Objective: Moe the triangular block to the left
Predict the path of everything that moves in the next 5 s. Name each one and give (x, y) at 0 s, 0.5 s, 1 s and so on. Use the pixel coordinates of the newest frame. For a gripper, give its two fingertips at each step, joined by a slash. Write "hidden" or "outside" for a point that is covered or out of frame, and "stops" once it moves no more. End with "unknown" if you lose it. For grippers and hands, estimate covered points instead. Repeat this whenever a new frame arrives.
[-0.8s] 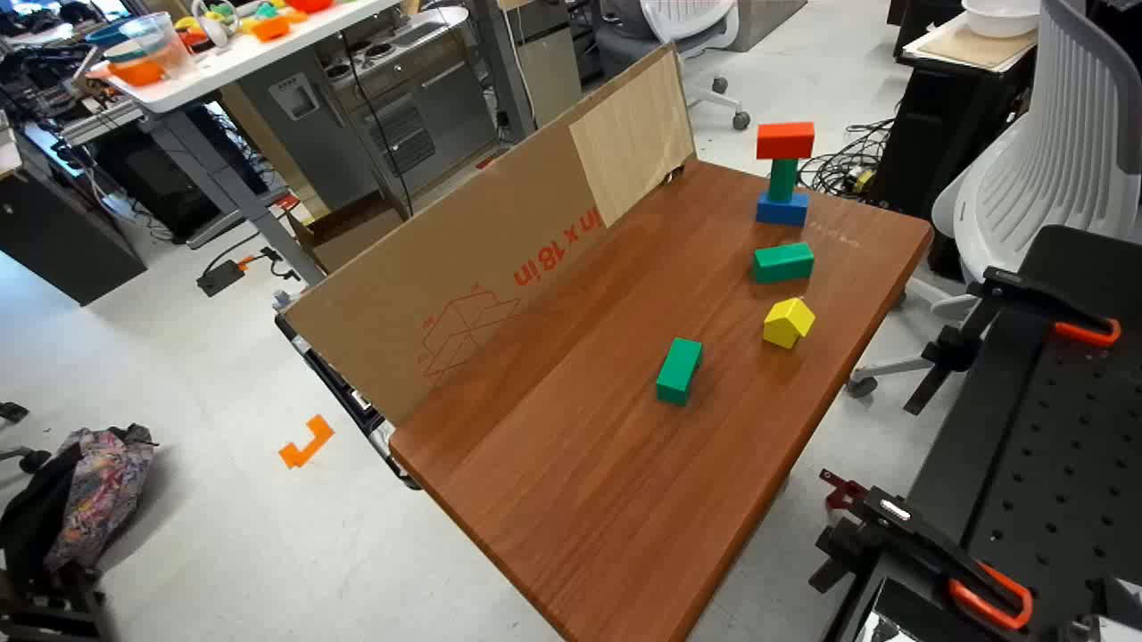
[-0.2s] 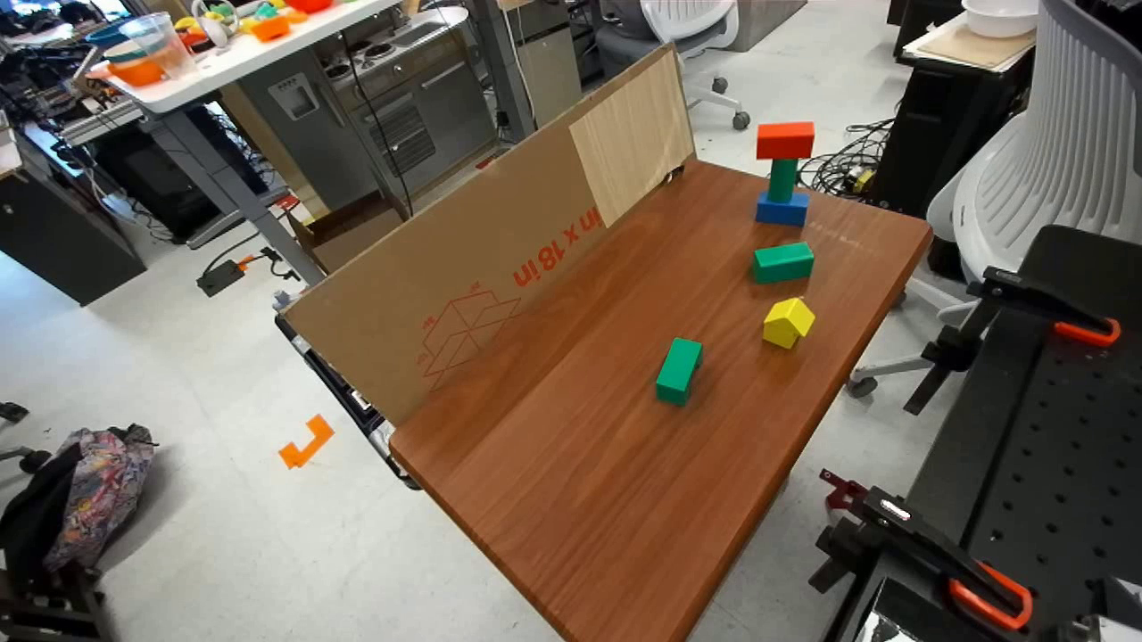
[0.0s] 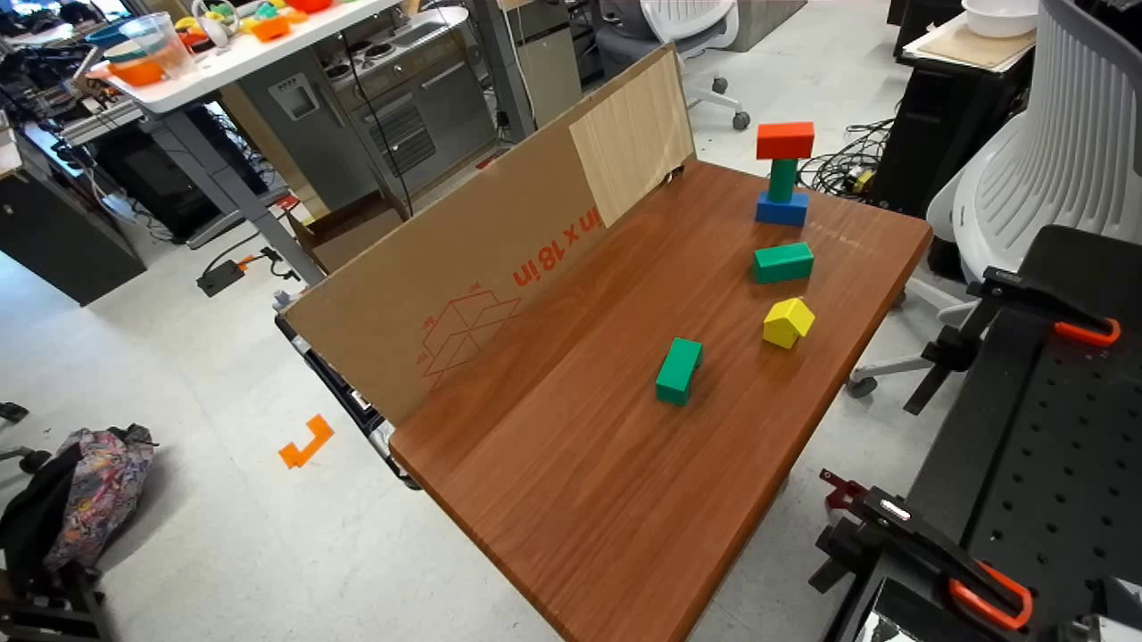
yellow triangular block: (790, 316) (790, 316) (790, 316) (790, 316) (790, 316) (790, 316) (790, 316) (790, 315) (784, 311) (753, 303) (704, 316)
gripper: outside (986, 11)/(946, 135) (893, 133)/(831, 222) (871, 187)/(806, 256) (858, 230)/(795, 290) (840, 253)/(782, 308) (818, 276)/(769, 328) (799, 294)/(772, 325) (787, 297)/(770, 316) (749, 283)/(730, 301) (702, 298)/(681, 316)

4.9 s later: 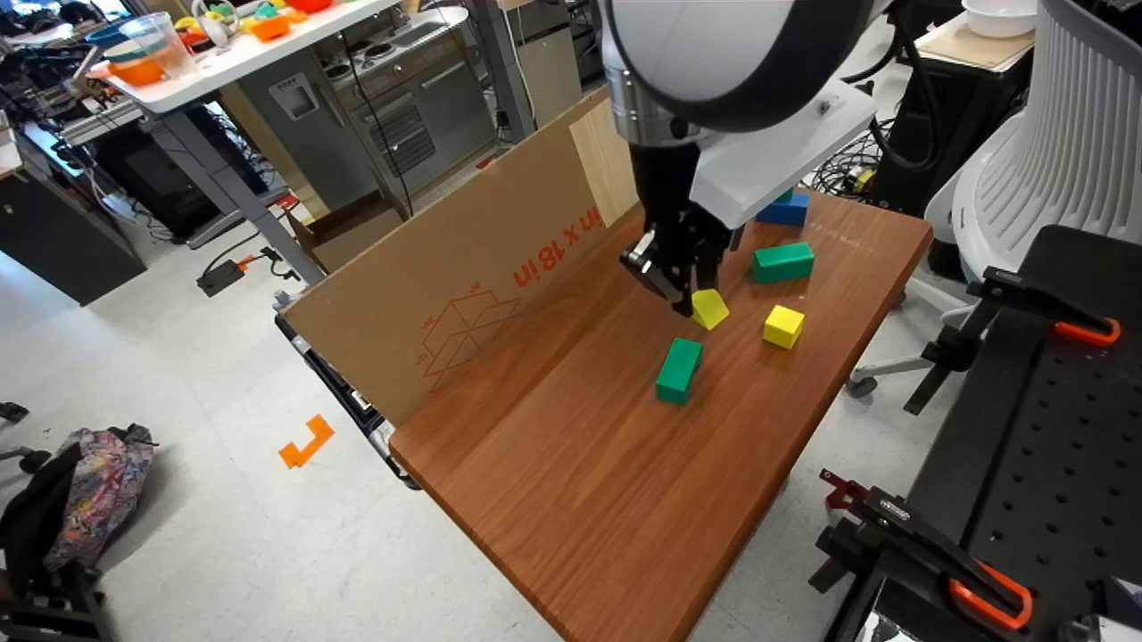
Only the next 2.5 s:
yellow triangular block: (705, 309) (696, 365) (687, 421) (682, 457) stops
gripper: (706, 292)/(685, 310) (681, 354)/(660, 375) (675, 413)/(656, 441) (681, 438)/(664, 466) (668, 388)/(627, 452) (670, 246)/(608, 308)

